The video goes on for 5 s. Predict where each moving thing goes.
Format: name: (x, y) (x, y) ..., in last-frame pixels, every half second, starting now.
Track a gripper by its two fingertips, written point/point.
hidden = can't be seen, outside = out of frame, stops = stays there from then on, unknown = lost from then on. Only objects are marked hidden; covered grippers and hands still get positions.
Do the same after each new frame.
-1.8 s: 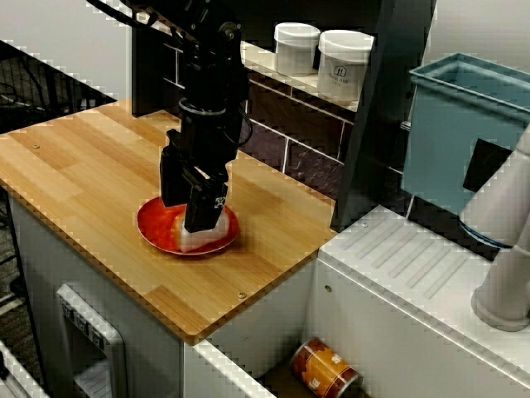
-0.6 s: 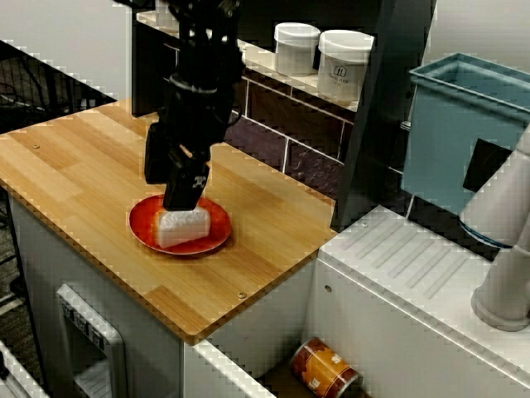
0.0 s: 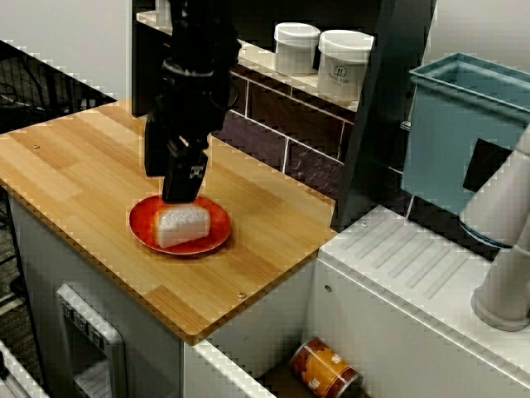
salmon sushi toy: (181, 226) (182, 226) (183, 226) (180, 220) (179, 182) (182, 195) (187, 197) (188, 213) stops
black robot gripper: (157, 174)/(178, 201) (160, 200)/(183, 230) (158, 220)/(178, 246) (153, 219)/(171, 242) (152, 185)/(171, 206) (155, 197)/(176, 224) (160, 199)/(180, 227) (156, 197)/(179, 237) (152, 192)/(173, 231) (154, 177)/(169, 213) (174, 177)/(176, 212)

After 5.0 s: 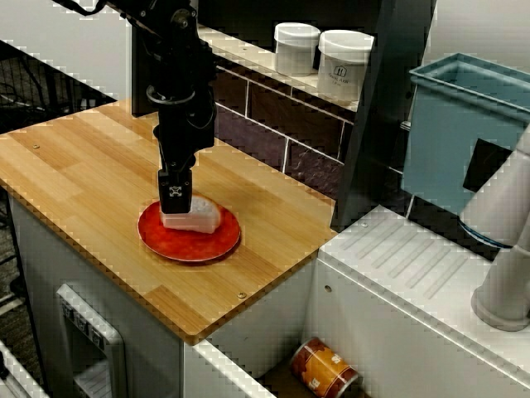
salmon sushi toy: (191, 214) (193, 212) (192, 212) (182, 207) (157, 169) (127, 150) (121, 153) (128, 157) (137, 161) stops
black robot gripper: (174, 177)/(176, 212) (184, 184)/(185, 220) (188, 196)/(188, 225) (179, 197)/(179, 221) (150, 162)/(157, 182) (118, 141)/(129, 161) (109, 140)/(126, 166) (108, 142)/(130, 171) (109, 148)/(131, 177) (118, 140)/(141, 168) (139, 140)/(162, 167)

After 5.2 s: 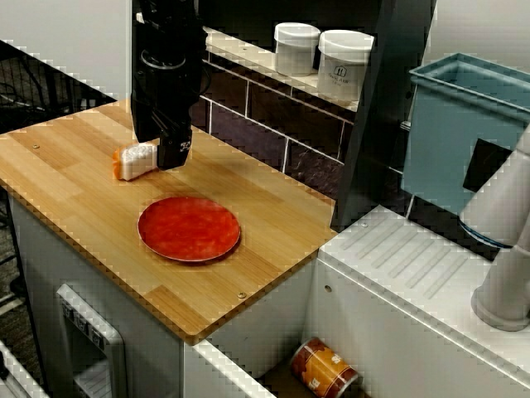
black robot gripper: (147, 139)/(171, 167) (142, 142)/(166, 169) (140, 146)/(163, 173) (141, 150)/(164, 177) (142, 153)/(165, 180) (146, 155)/(171, 180) (150, 159)/(174, 184) (149, 158)/(173, 183) (145, 155)/(168, 179) (140, 152)/(163, 175) (137, 149)/(160, 172)

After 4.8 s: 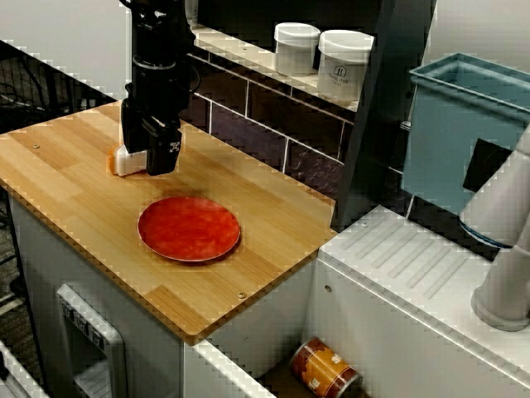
salmon sushi toy: (132, 158) (132, 158) (132, 158) (130, 156) (124, 149) stops
black robot gripper: (137, 150)/(160, 173) (137, 146)/(160, 170) (139, 146)/(162, 169) (142, 152)/(165, 175) (147, 159)/(170, 184) (150, 167)/(170, 193) (136, 161)/(155, 186) (122, 150)/(141, 174) (121, 141)/(141, 164) (121, 135)/(141, 157) (123, 139)/(143, 163)

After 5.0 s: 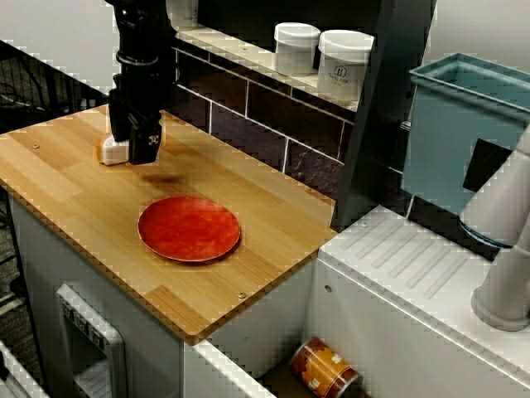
black robot gripper: (123, 139)/(143, 163) (122, 149)/(141, 174) (121, 159)/(139, 185) (119, 170)/(136, 195) (115, 161)/(132, 183) (110, 141)/(129, 162) (104, 128)/(123, 147) (98, 126)/(117, 145) (100, 133)/(120, 152) (104, 135)/(125, 159) (111, 132)/(128, 153)

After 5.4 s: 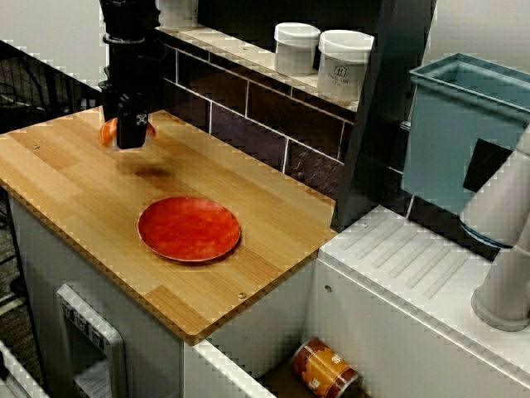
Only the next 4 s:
salmon sushi toy: (128, 134) (147, 147) (164, 161) (175, 176) (178, 195) (177, 215) stops
black robot gripper: (116, 129)/(131, 148) (135, 141)/(149, 163) (151, 154)/(166, 178) (163, 168)/(177, 193) (167, 187)/(181, 212) (170, 199)/(185, 227) (176, 189)/(190, 216) (183, 175)/(195, 200) (190, 161)/(200, 183)

